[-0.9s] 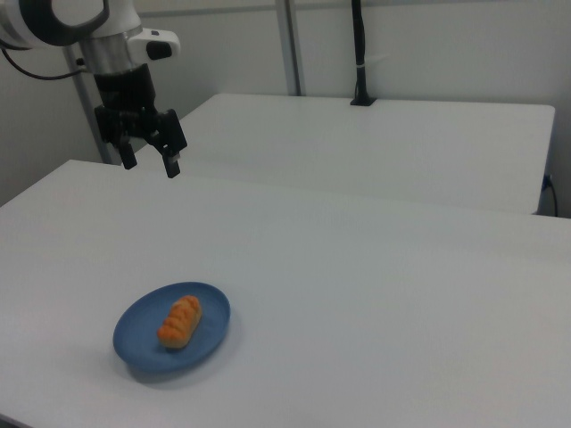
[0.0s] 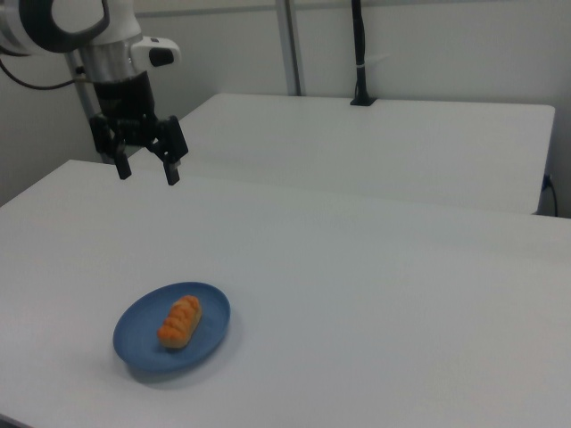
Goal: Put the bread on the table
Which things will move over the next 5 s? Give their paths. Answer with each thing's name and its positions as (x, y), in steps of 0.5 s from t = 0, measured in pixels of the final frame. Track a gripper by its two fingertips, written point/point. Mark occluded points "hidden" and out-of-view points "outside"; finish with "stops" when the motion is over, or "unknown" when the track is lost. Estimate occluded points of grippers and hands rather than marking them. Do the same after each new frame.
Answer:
golden bread loaf: (180, 322) (180, 322) (180, 322) (180, 322) (180, 322) (179, 317) (174, 302) (170, 287) (205, 274) (252, 261) (295, 258)
gripper: (174, 182)/(130, 178) (171, 208)/(126, 203) (189, 261)/(147, 254) (197, 298)/(158, 292) (203, 319)/(164, 312) (199, 328)/(171, 323) (195, 326)/(177, 323) (184, 299)/(166, 296) (189, 265)/(171, 262) (250, 257)/(231, 253) (336, 267)/(316, 263)

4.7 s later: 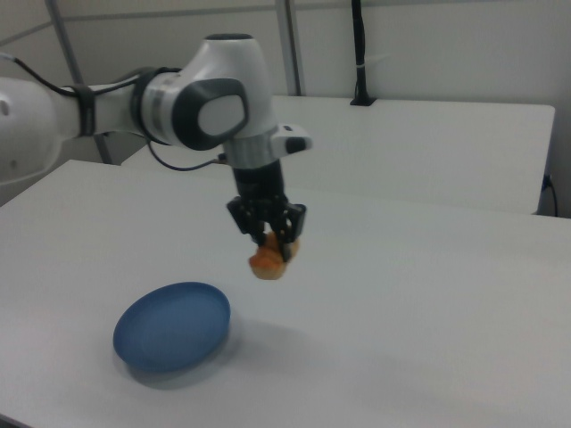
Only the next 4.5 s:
golden bread loaf: (274, 255) (312, 260) (351, 265) (388, 270) (393, 281) stops
gripper: (287, 258)/(268, 255) (366, 274)/(347, 270) (392, 275)/(374, 271) (402, 270)/(382, 266) (409, 282)/(381, 276) (414, 279)/(375, 271) (395, 237)/(355, 231) (306, 197)/(267, 192) (216, 181)/(177, 175) (188, 197)/(148, 188)

